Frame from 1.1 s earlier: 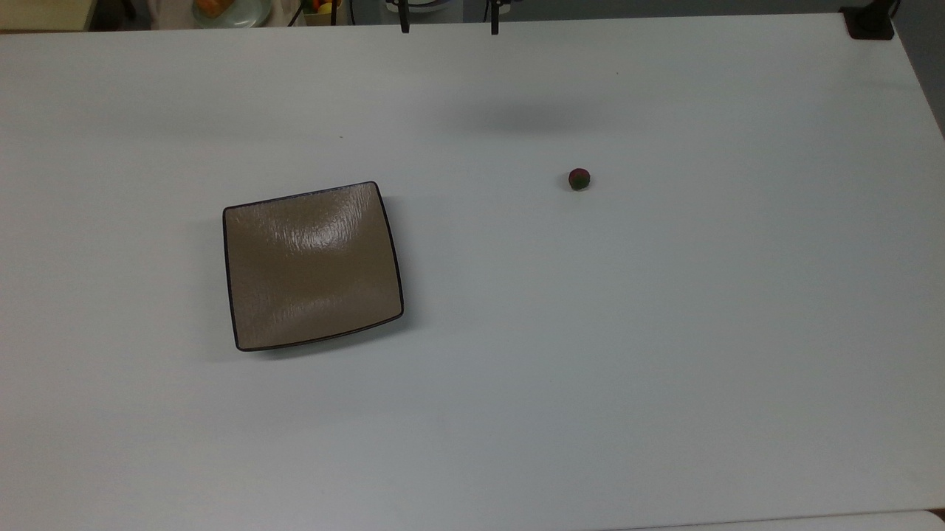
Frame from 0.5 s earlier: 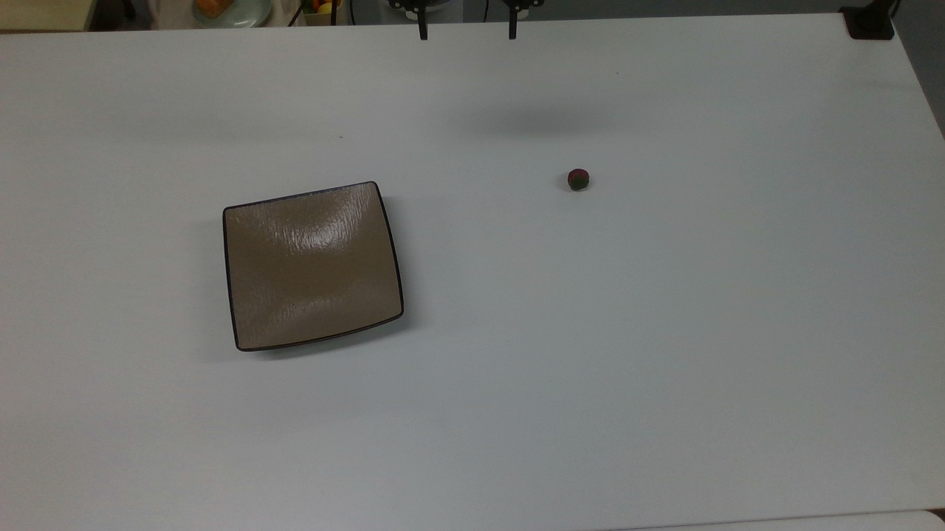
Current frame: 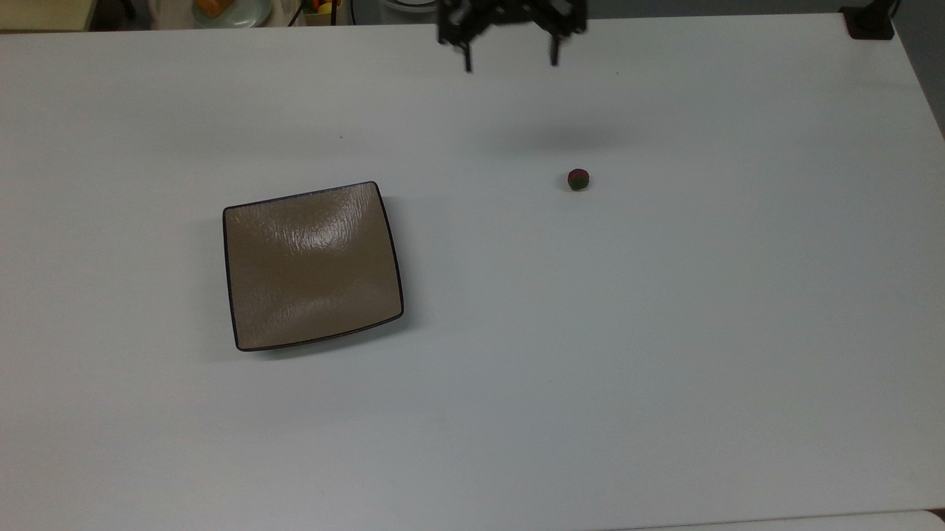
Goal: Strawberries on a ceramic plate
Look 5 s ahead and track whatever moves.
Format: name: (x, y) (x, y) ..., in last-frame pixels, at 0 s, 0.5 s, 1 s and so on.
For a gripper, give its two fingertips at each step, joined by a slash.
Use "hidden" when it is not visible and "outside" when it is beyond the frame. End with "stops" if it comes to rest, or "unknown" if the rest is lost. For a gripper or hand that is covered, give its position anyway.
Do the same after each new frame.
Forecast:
small red strawberry: (579, 178) (579, 178) (579, 178) (579, 178) (579, 178) (579, 178) (577, 178) (576, 164) (541, 120) (481, 64) (405, 55)
gripper: (477, 72)/(553, 66) (542, 126)/(611, 113) (553, 147)/(616, 134) (550, 164)/(606, 145) (554, 184)/(605, 165) (556, 193)/(604, 174) (569, 191)/(587, 184) (572, 186)/(590, 179) (536, 118)/(559, 113) (461, 65)/(487, 60) (387, 57)/(413, 51)

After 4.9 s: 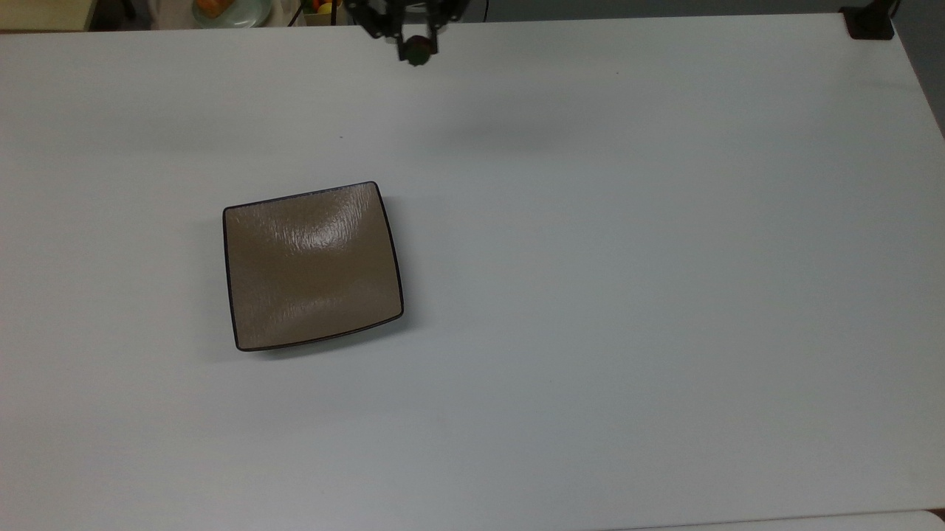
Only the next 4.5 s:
small red strawberry: (418, 50) (332, 81) (295, 157) (301, 221) (312, 261) (319, 271) (315, 261) stops
gripper: (400, 56)/(426, 50) (319, 82)/(345, 76) (280, 163)/(307, 158) (290, 228)/(314, 223) (300, 268)/(324, 263) (308, 280)/(333, 275) (284, 278)/(351, 263) (273, 147)/(349, 134) (309, 31)/(390, 28) (385, 23)/(466, 18)

